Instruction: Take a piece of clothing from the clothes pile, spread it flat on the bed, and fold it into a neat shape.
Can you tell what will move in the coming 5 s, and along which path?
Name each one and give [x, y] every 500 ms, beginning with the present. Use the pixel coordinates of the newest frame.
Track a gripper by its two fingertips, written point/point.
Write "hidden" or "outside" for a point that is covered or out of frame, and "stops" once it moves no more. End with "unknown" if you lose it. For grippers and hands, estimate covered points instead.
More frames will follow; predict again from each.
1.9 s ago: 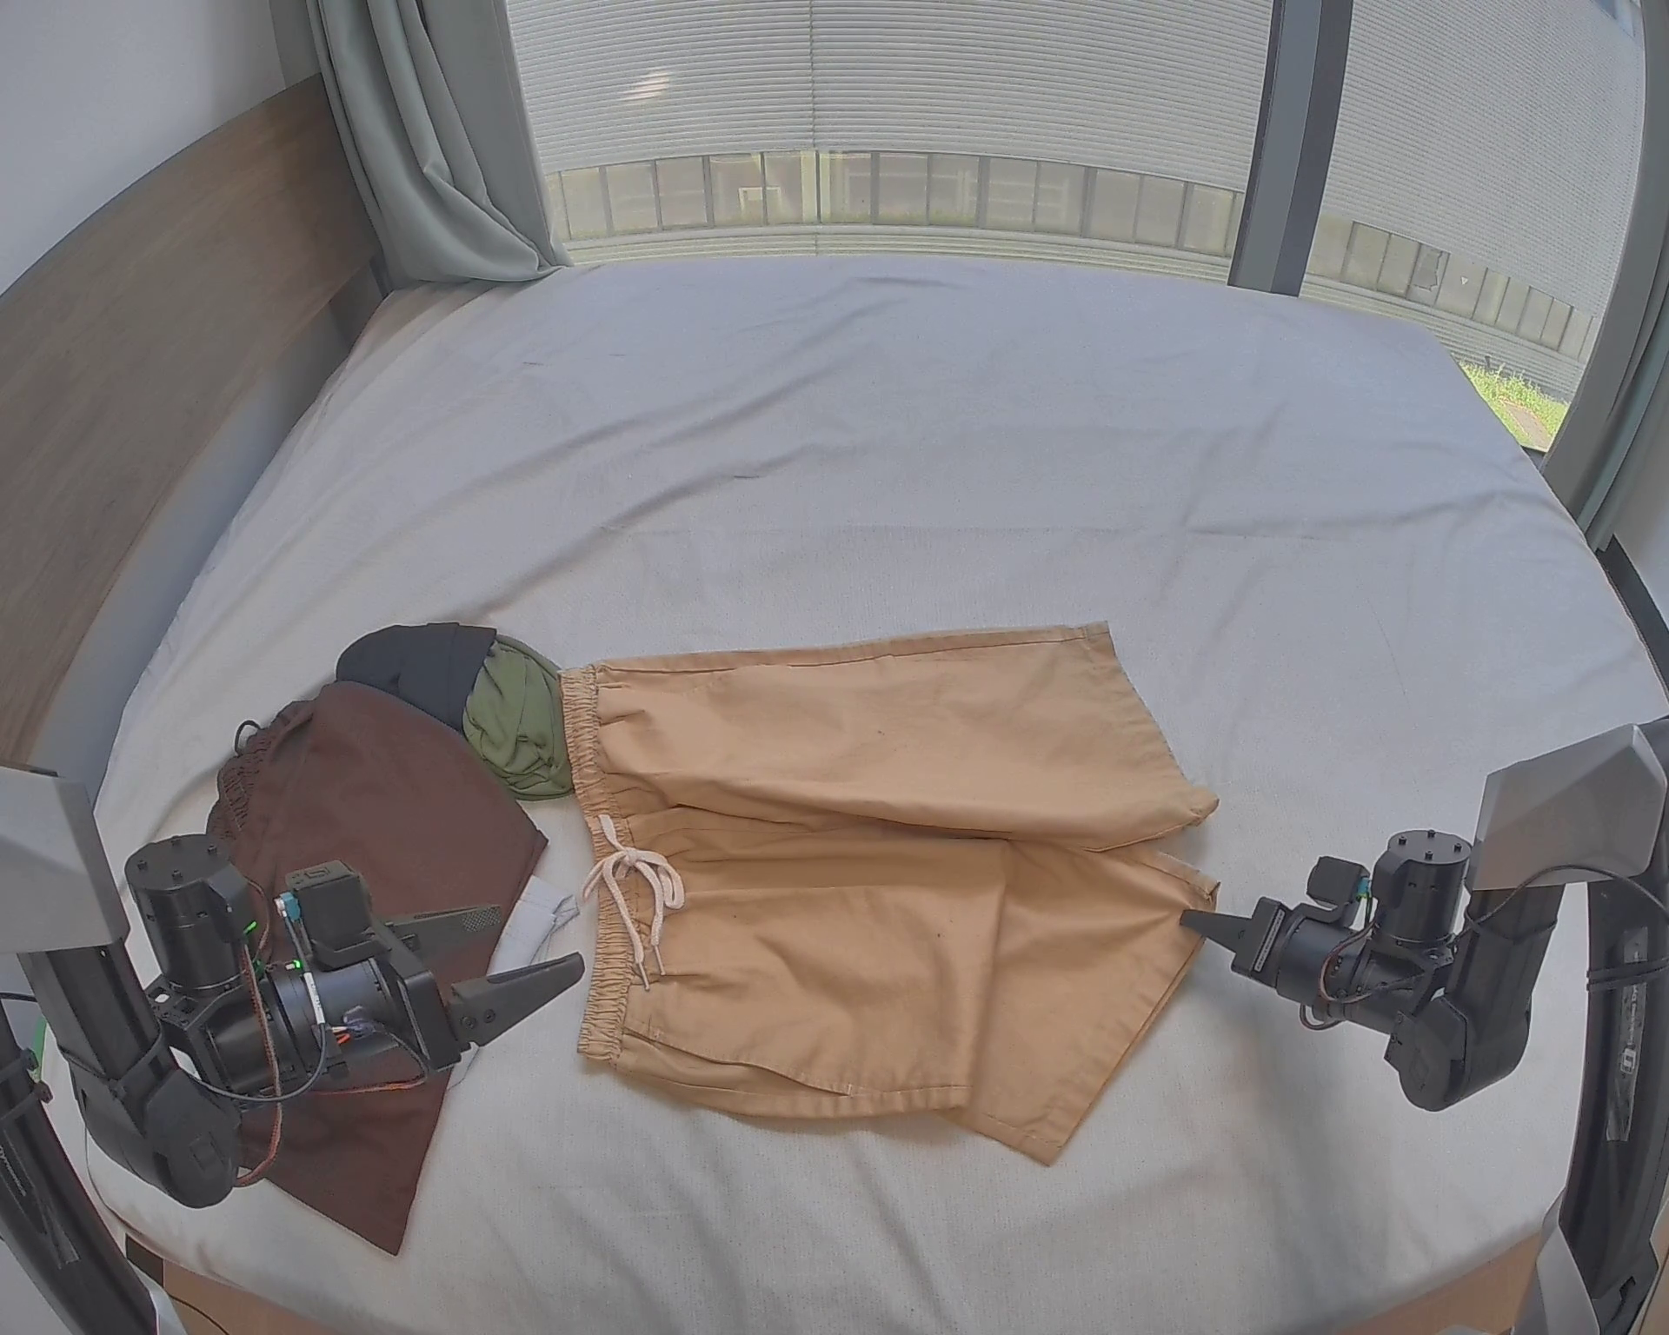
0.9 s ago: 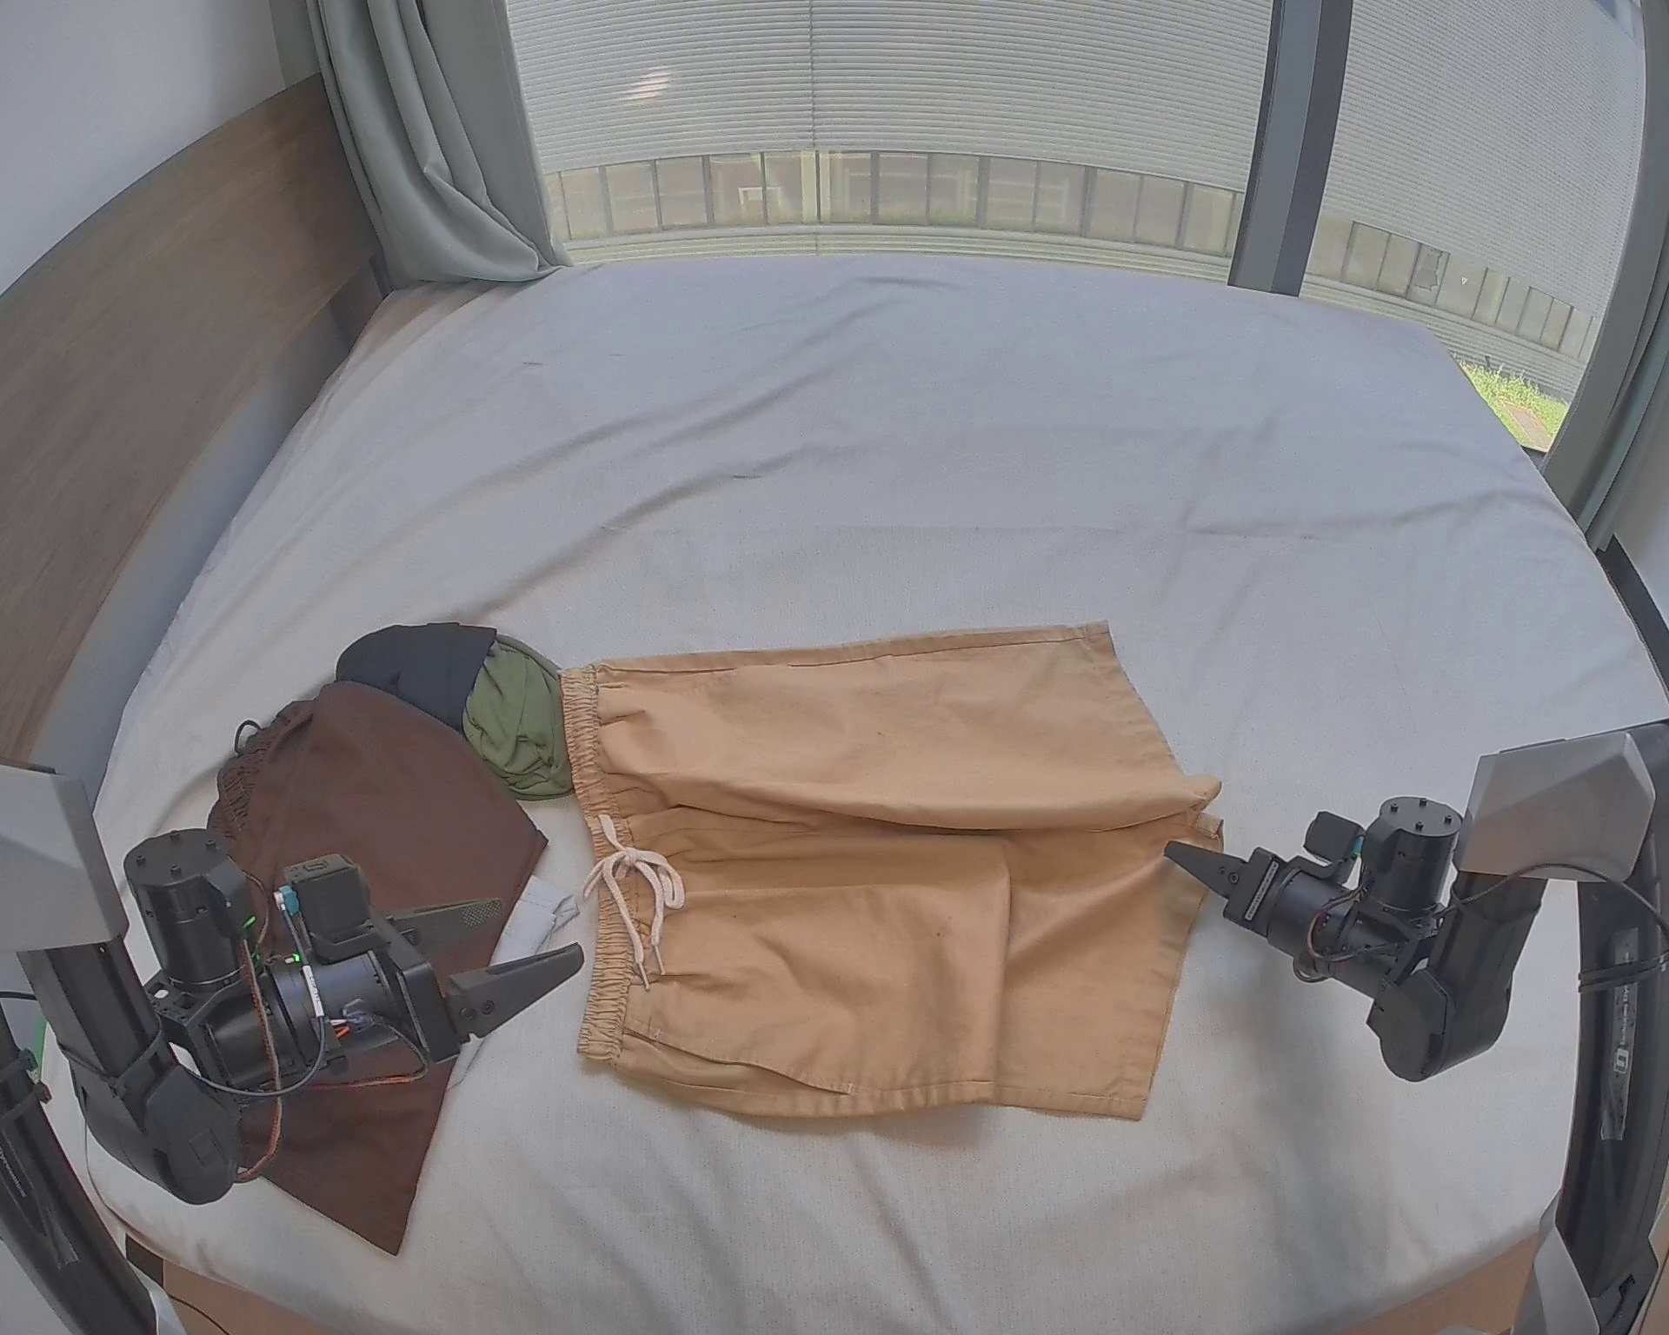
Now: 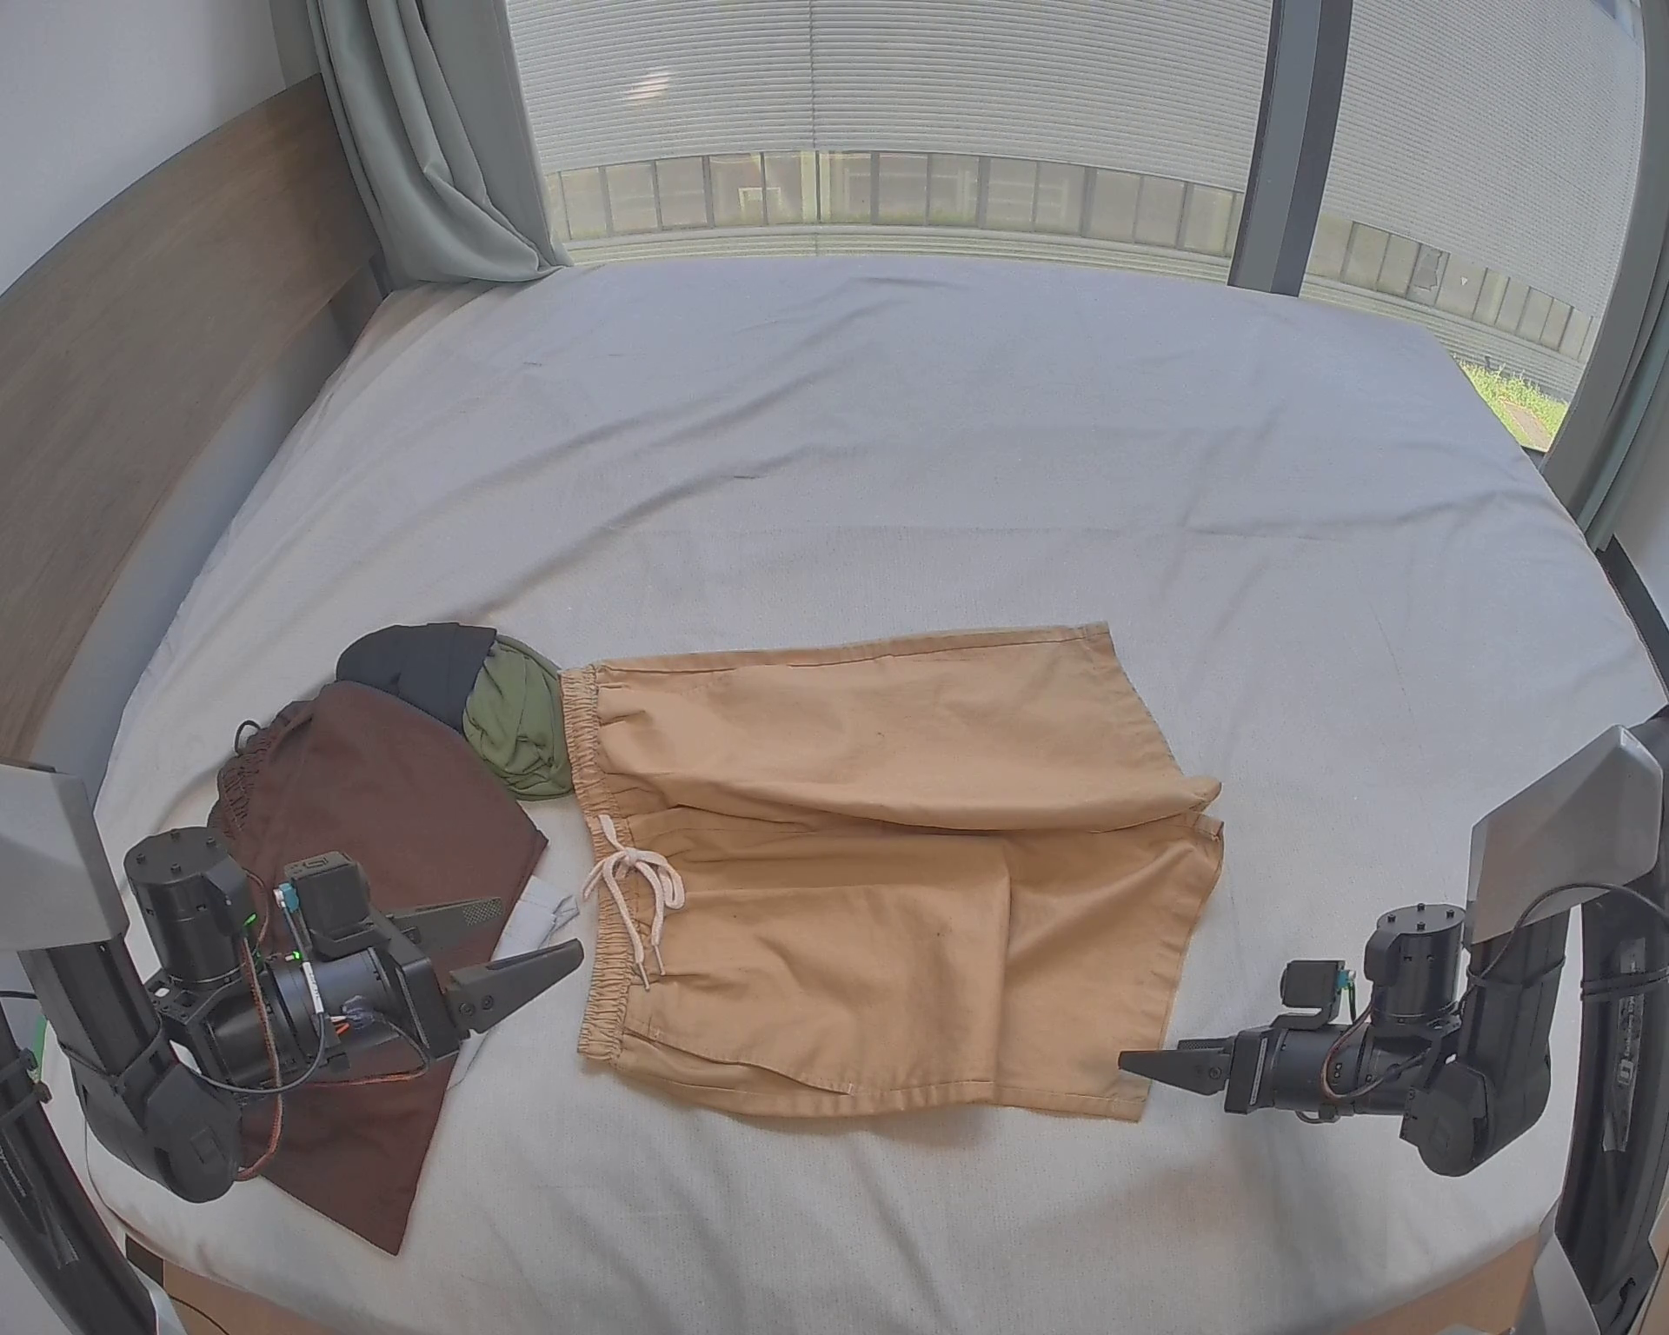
robot's left gripper: [503, 908]/[577, 953] [502, 906]/[576, 948] [502, 904]/[576, 947] [504, 910]/[577, 952] [513, 934]/[586, 970] [534, 991]/[605, 1016] [556, 1024]/[628, 1036] [579, 1038]/[656, 1038] [598, 1042]/[664, 1040] [617, 1063]/[623, 1063] [590, 1062]/[596, 1062]
robot's right gripper: [1123, 1056]/[1180, 1046] [1084, 1094]/[1142, 1080] [1100, 1081]/[1120, 1078] [1155, 1068]/[1158, 1068] [1200, 1050]/[1203, 1049] [1197, 1048]/[1200, 1048] [1197, 1045]/[1200, 1045] [1195, 1046]/[1198, 1045] [1195, 1046]/[1198, 1046] [1199, 1058]/[1202, 1057] [1226, 1084]/[1229, 1083]

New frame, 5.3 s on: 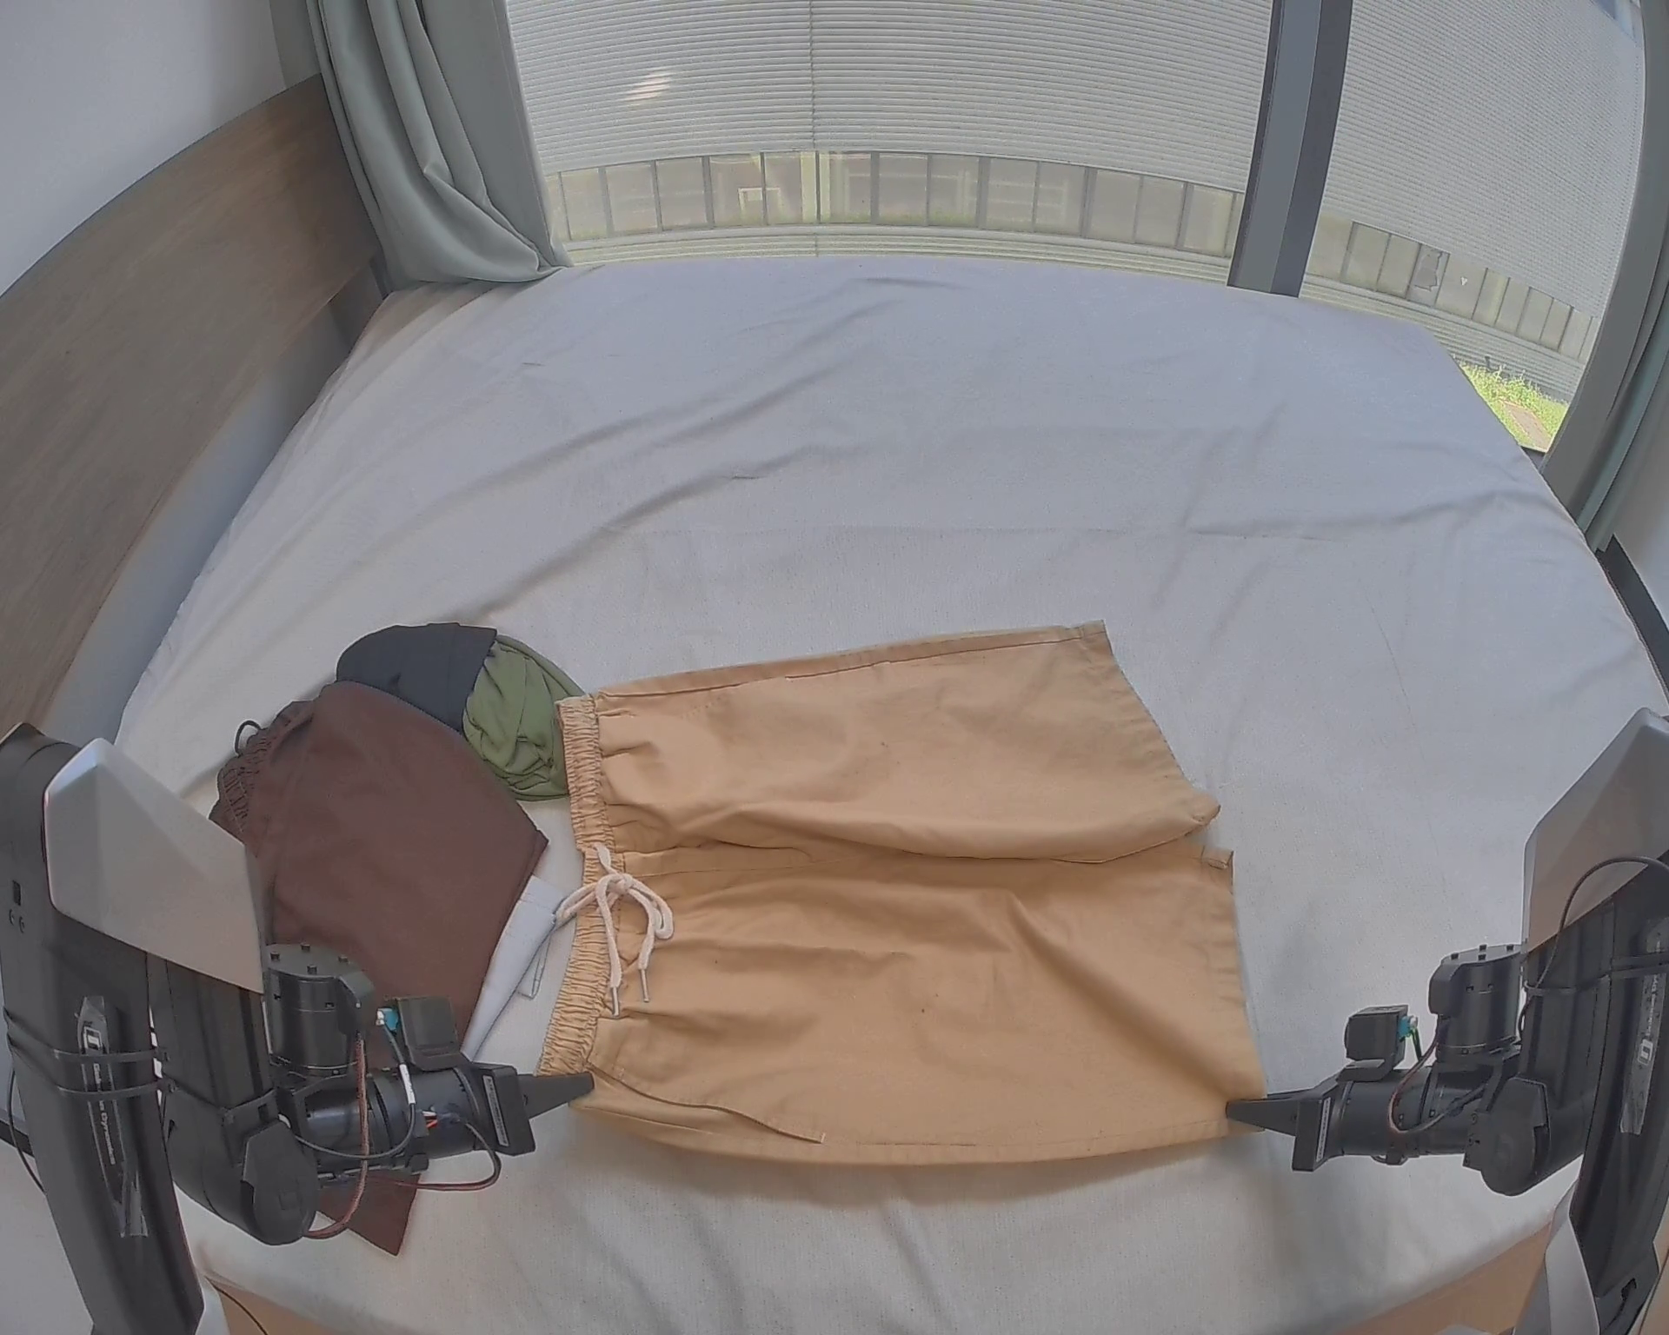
tan drawstring shorts: [897, 905] [899, 910] [901, 916] [902, 918] [902, 918] [902, 918] [903, 927] [905, 940] [905, 932] [907, 919] [909, 905]
robot's left gripper: [582, 1084]/[588, 1084] [580, 1100]/[586, 1101] [549, 1093]/[627, 1107] [556, 1095]/[634, 1109] [593, 1104]/[599, 1105] [594, 1105]/[600, 1106] [593, 1120]/[598, 1121] [564, 1151]/[569, 1153] [582, 1105]/[587, 1106] [592, 1026]/[597, 1026] [587, 982]/[592, 982]
robot's right gripper: [1232, 1104]/[1235, 1103] [1231, 1111]/[1235, 1110] [1200, 1128]/[1262, 1096] [1196, 1130]/[1262, 1096] [1189, 1136]/[1253, 1099] [1209, 1128]/[1231, 1115] [1219, 1143]/[1223, 1141] [1228, 1152]/[1232, 1149] [1226, 1094]/[1230, 1091] [1240, 1036]/[1243, 1034] [1250, 1015]/[1253, 1012]

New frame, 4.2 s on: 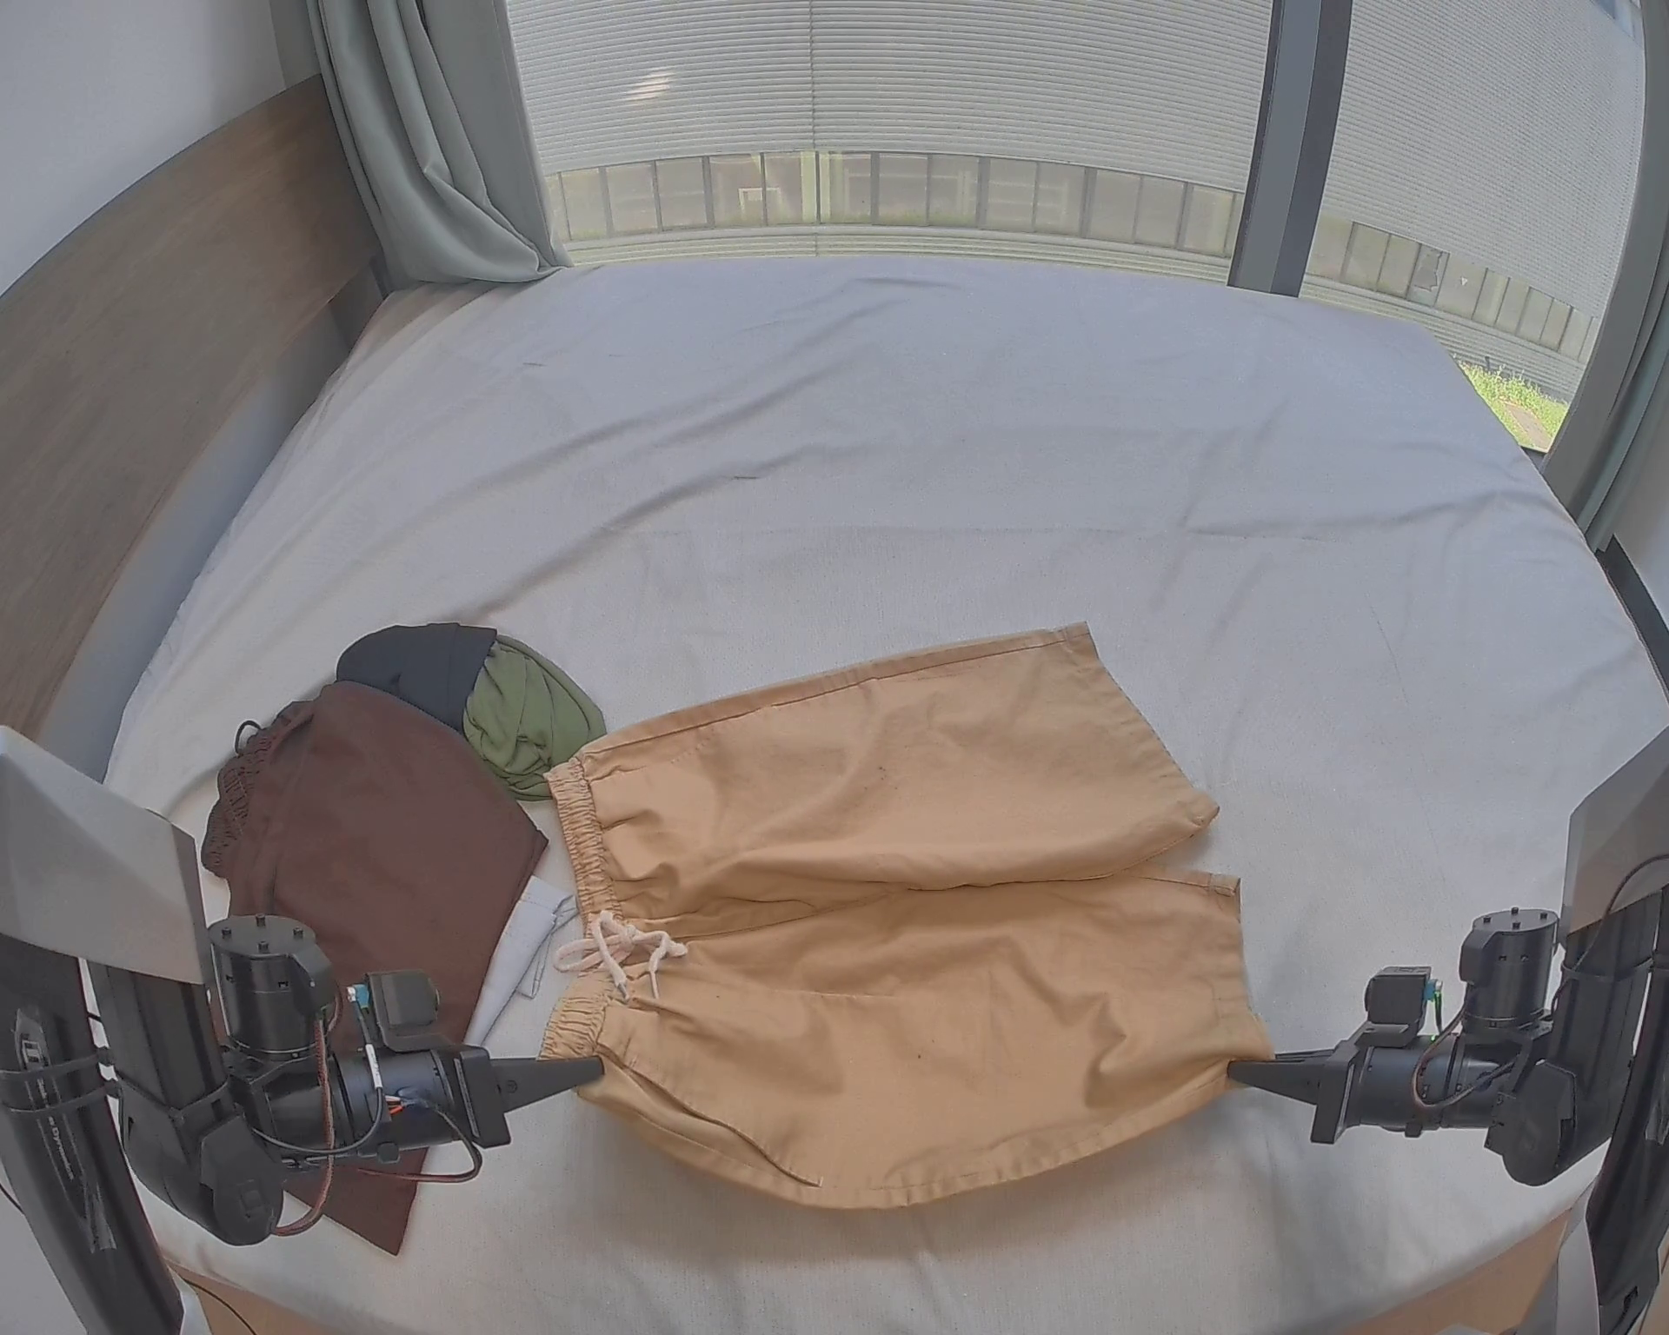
tan drawstring shorts: [905, 928] [908, 913] [910, 899] [913, 884] [903, 852] [893, 821] [895, 805] [904, 799] [911, 793] stops
robot's left gripper: [593, 1070]/[598, 1071] [592, 1009]/[597, 1010] [585, 972]/[590, 972] [582, 955]/[587, 955] [567, 913]/[572, 912] [554, 874]/[559, 872] [551, 855]/[555, 852] [550, 848]/[555, 845] [547, 833]/[551, 830] [547, 819]/[552, 815] [557, 815]/[562, 811]
robot's right gripper: [1233, 1066]/[1236, 1064] [1245, 1025]/[1248, 1022] [1250, 1011]/[1253, 1008] [1259, 996]/[1261, 993] [1274, 911]/[1276, 908] [1274, 826]/[1277, 824] [1259, 747]/[1261, 746] [1253, 700]/[1254, 700] [1254, 641]/[1256, 642] [1217, 612]/[1219, 613] [1193, 595]/[1196, 596]

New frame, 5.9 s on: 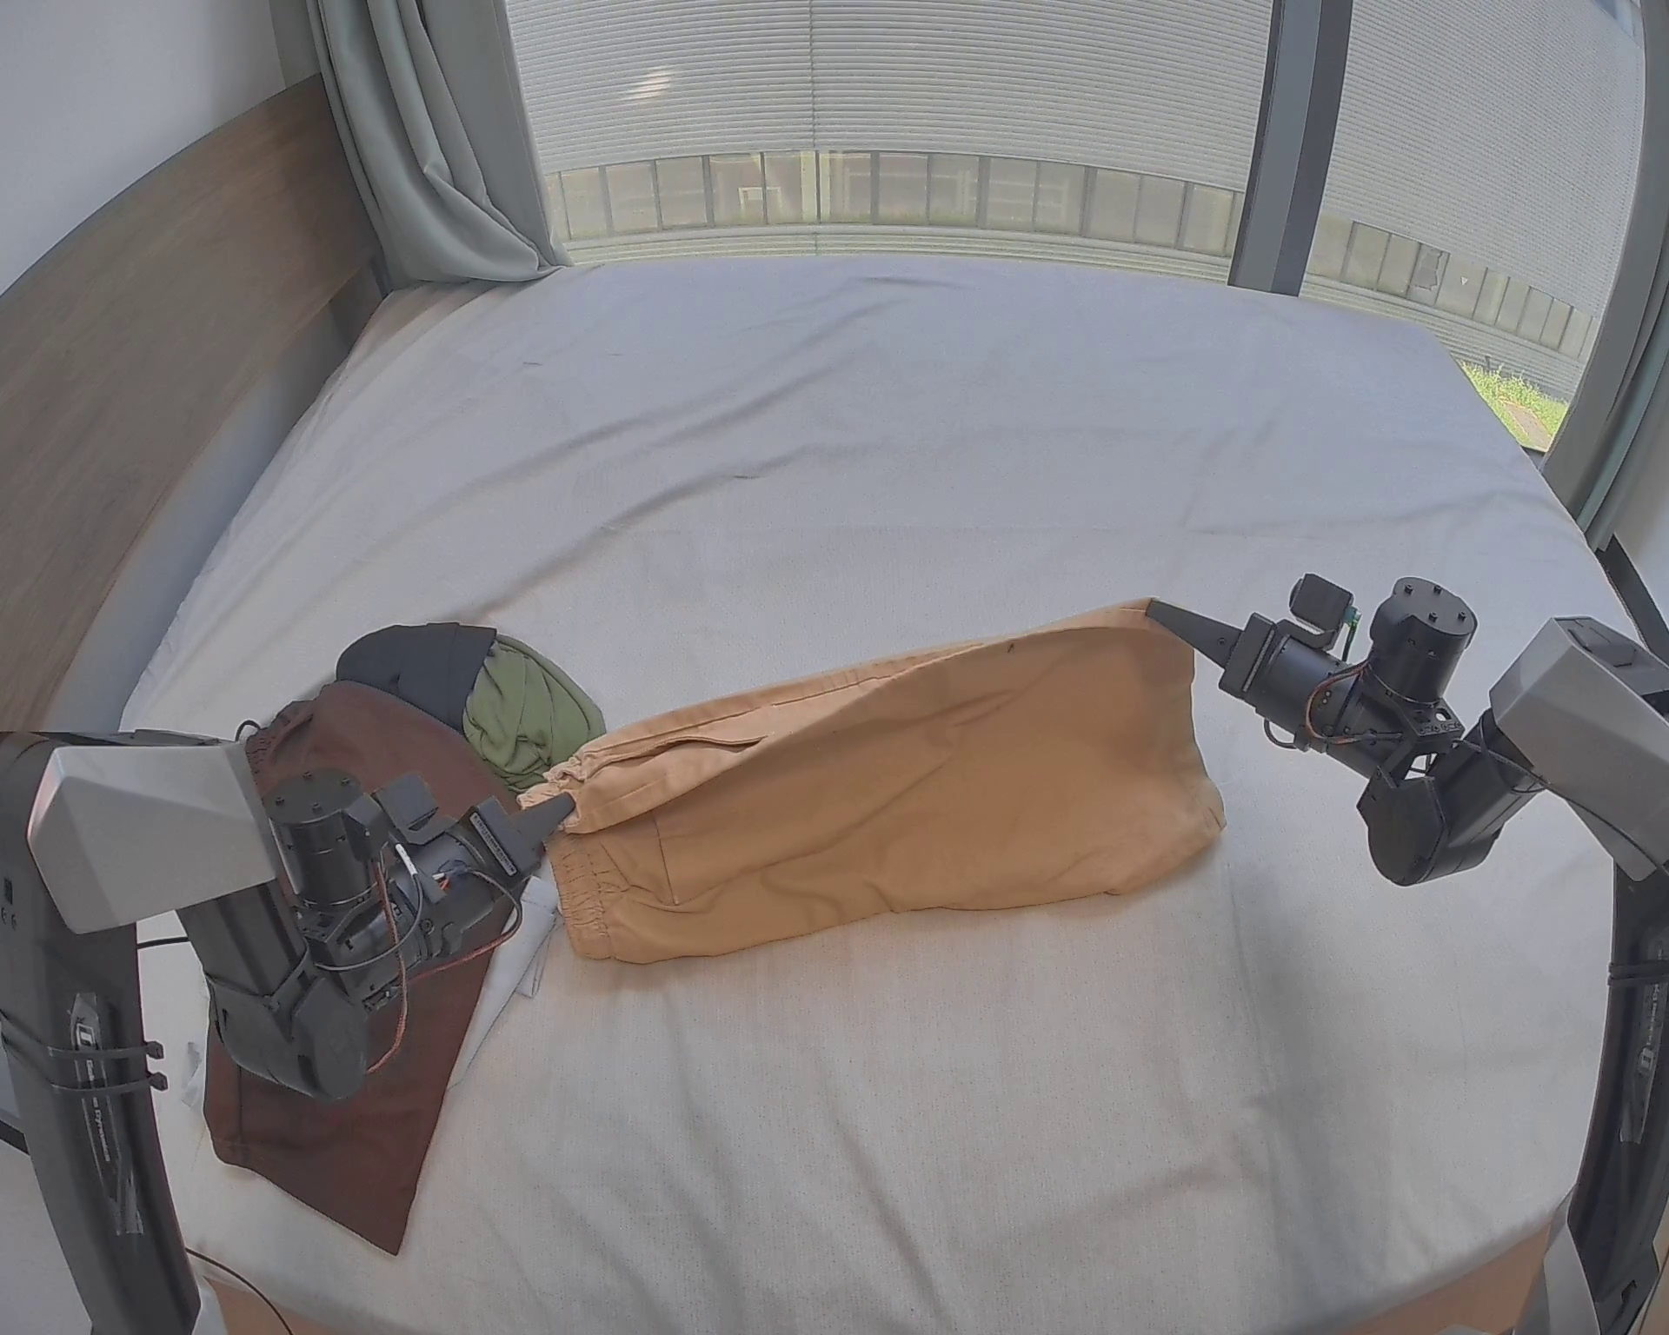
robot's left gripper: [565, 808]/[570, 804] [539, 818]/[593, 774] [540, 817]/[602, 767] [545, 784]/[602, 726] [547, 775]/[605, 721] [536, 782]/[618, 759] [539, 800]/[622, 779] stops
robot's right gripper: [1154, 605]/[1156, 607] [1129, 612]/[1165, 633] [1142, 661]/[1177, 676] [1139, 721]/[1178, 735] [1134, 729]/[1175, 741] [1113, 762]/[1176, 775] [1102, 812]/[1166, 824] [1086, 866]/[1151, 878] [1041, 874]/[1108, 887] [1004, 835]/[1068, 858] [1033, 856]/[1040, 859]

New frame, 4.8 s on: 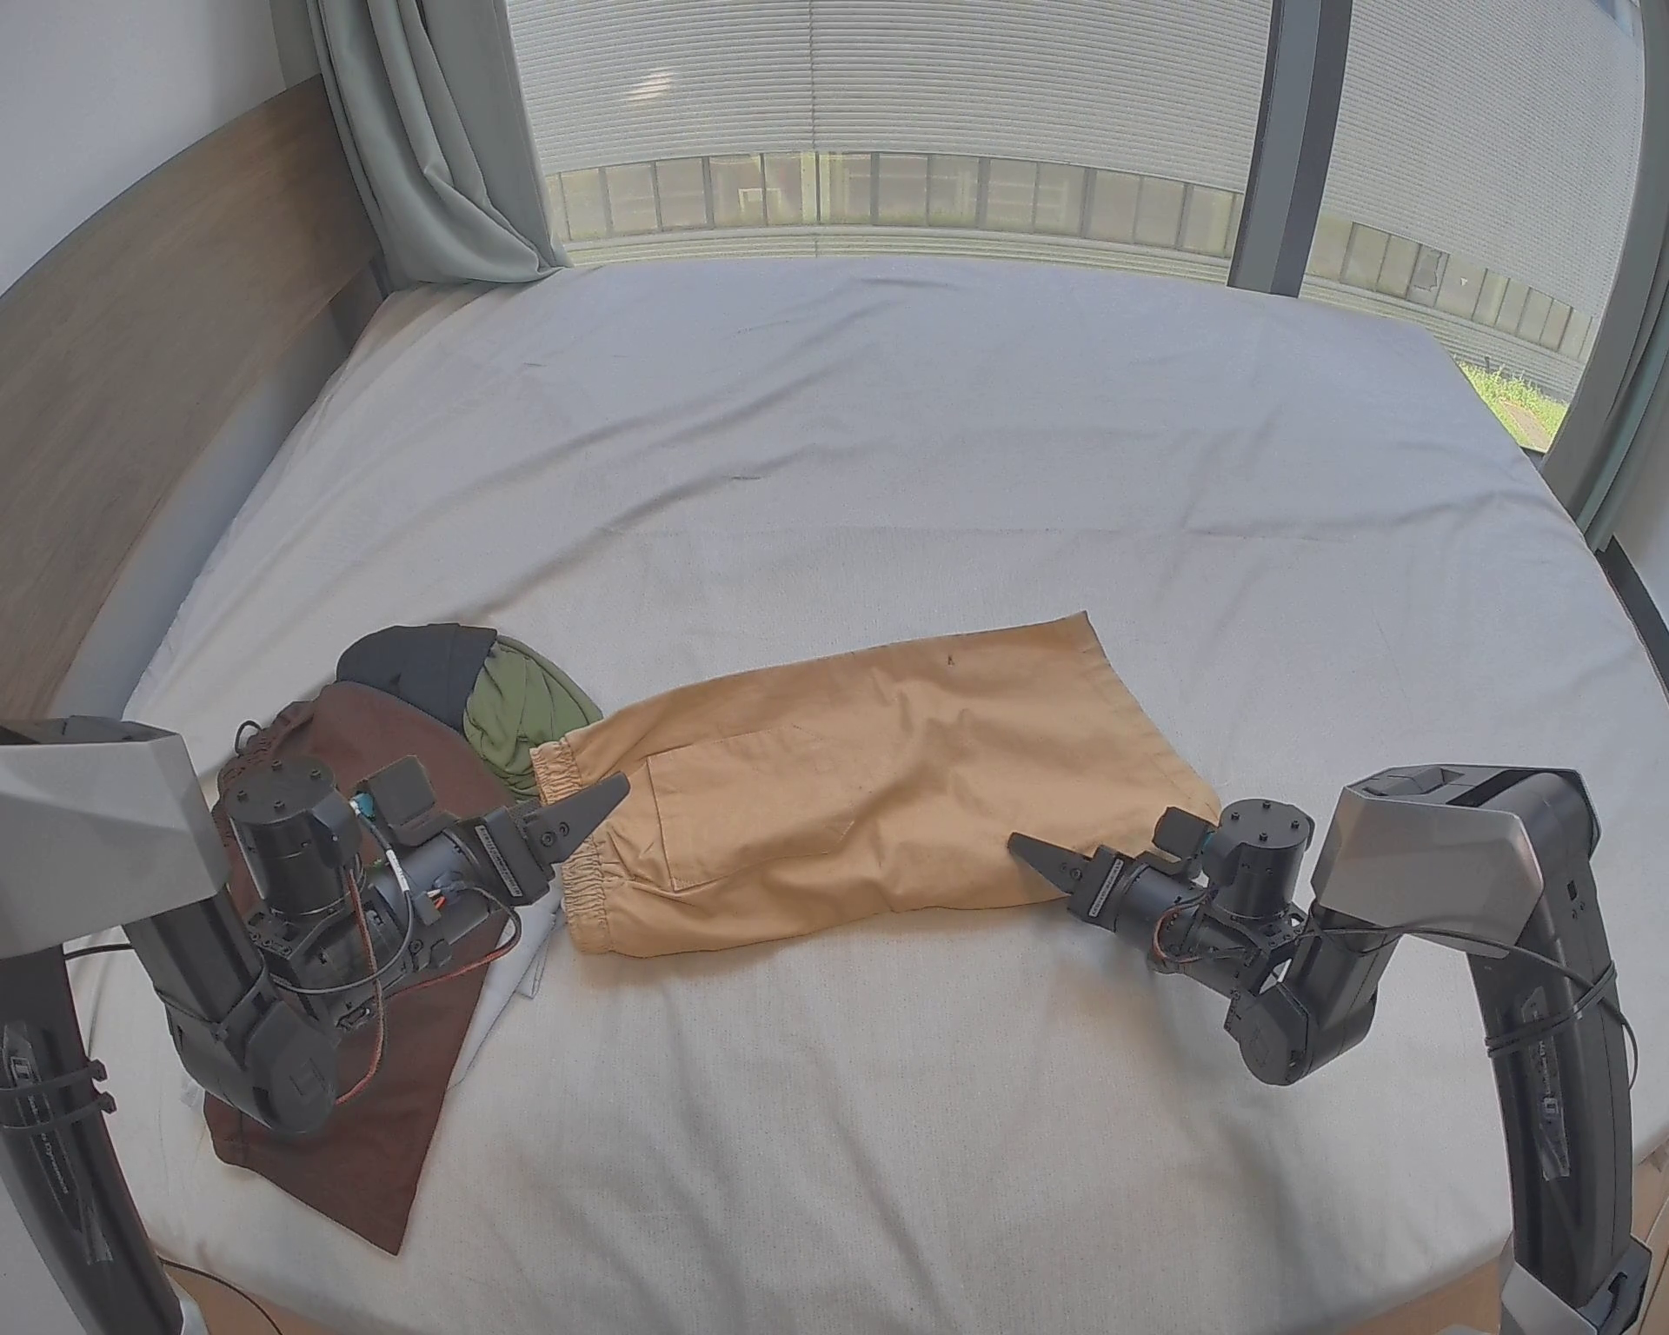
tan drawstring shorts: [876, 787] [879, 790] [902, 830] [925, 870] [947, 907] [962, 933] stops
robot's left gripper: [541, 808]/[624, 787] [548, 819]/[631, 800] [553, 832]/[637, 828] [548, 832]/[633, 830] [554, 832]/[637, 835] [556, 823]/[638, 826] [552, 817]/[634, 820] [551, 816]/[633, 819] [555, 824]/[634, 833] [561, 874]/[635, 882] [569, 929]/[641, 932]
robot's right gripper: [1013, 841]/[1061, 859] [1034, 861]/[1039, 862] [1041, 872]/[1045, 874] [1077, 930]/[1082, 931] [1113, 1012]/[1118, 1013] [1115, 1046]/[1121, 1045] [1085, 1104]/[1168, 1087] [1078, 1153]/[1154, 1114] [1095, 1066]/[1167, 1025] [1103, 1039]/[1175, 1001] [1099, 1037]/[1171, 998]

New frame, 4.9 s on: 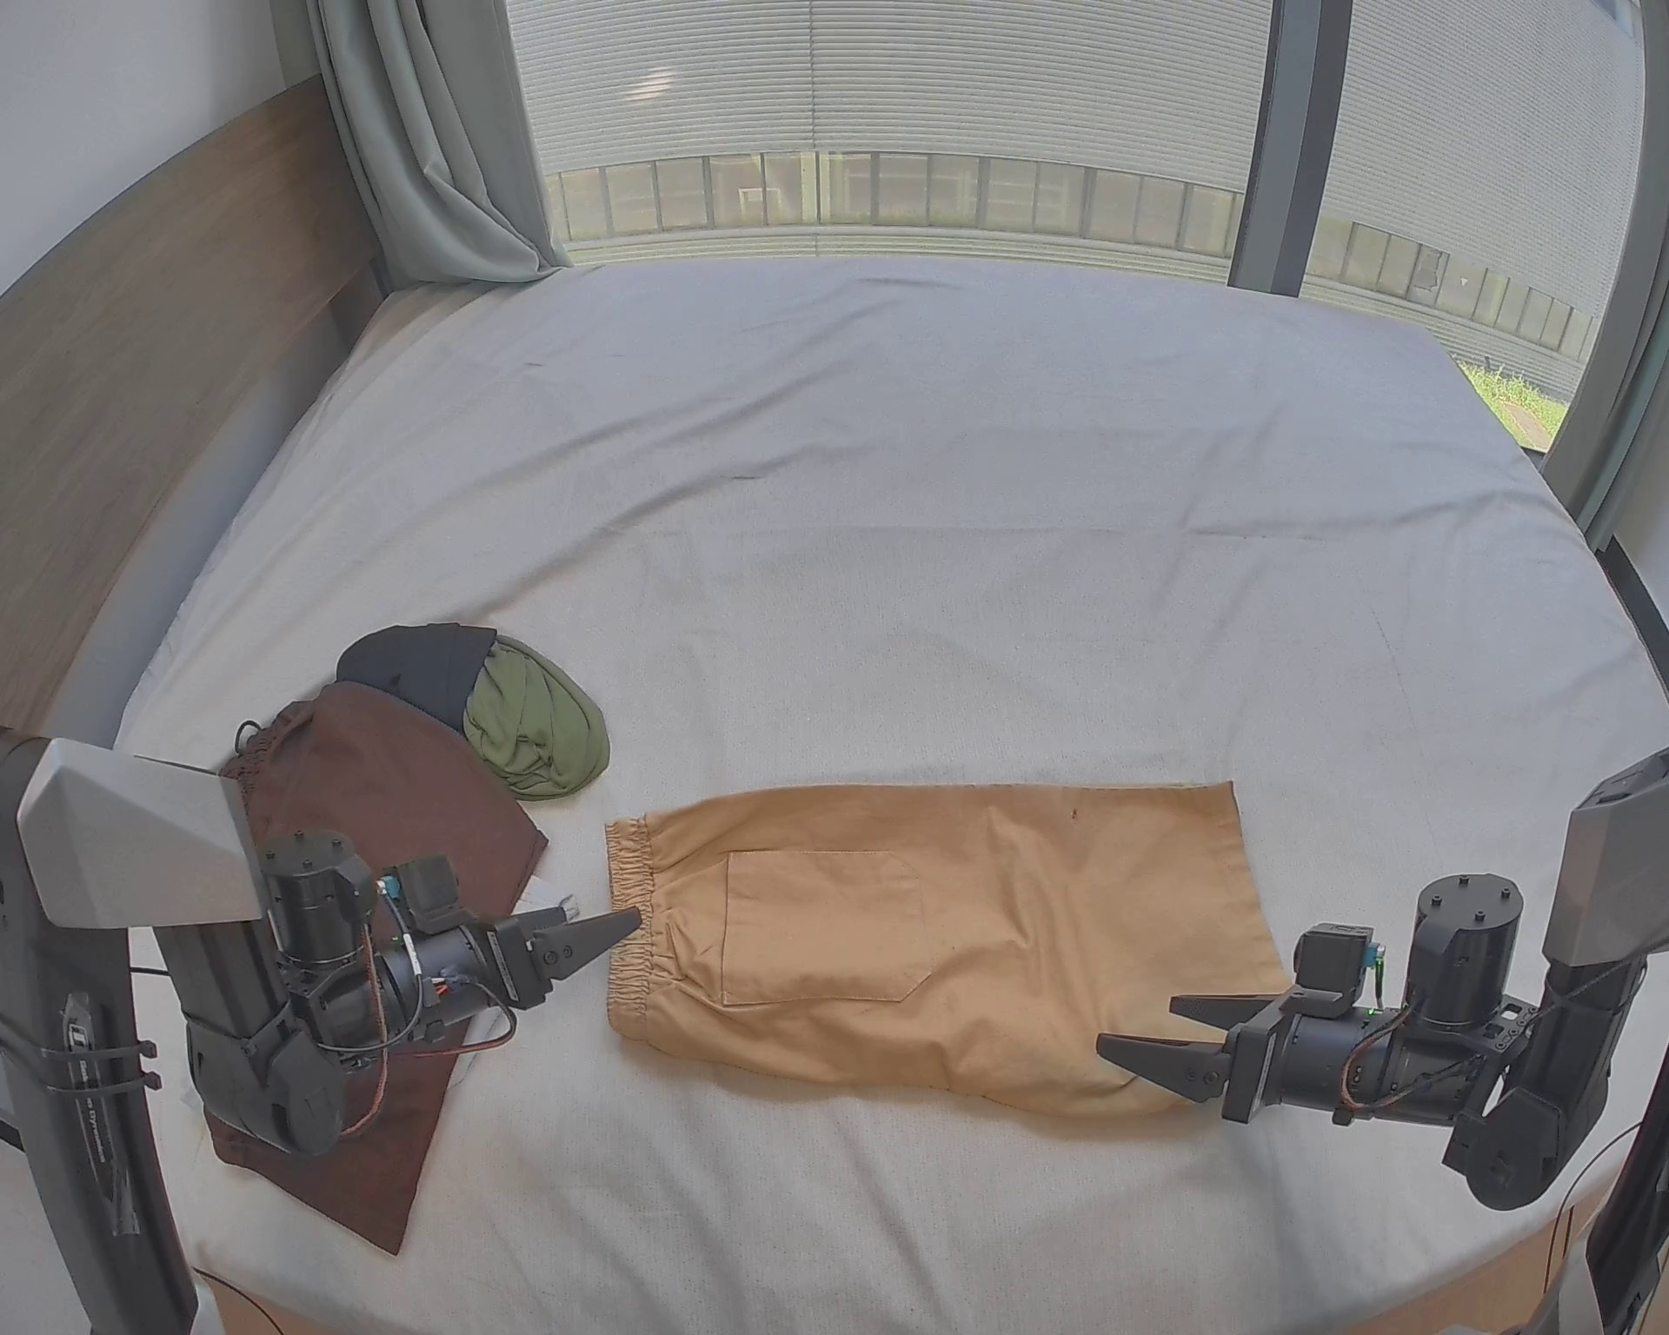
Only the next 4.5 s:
tan drawstring shorts: [962, 939] [962, 939] [962, 939] [962, 939] [956, 937] [940, 935] [912, 931] [879, 927] [827, 931] [806, 931]
robot's left gripper: [566, 916]/[638, 920] [587, 967]/[658, 968] [633, 985]/[691, 951] [654, 963]/[711, 919] [682, 933]/[694, 925] [652, 904]/[659, 900] [634, 896]/[642, 892] [590, 880]/[598, 875] [526, 886]/[533, 882] [518, 877]/[525, 873]

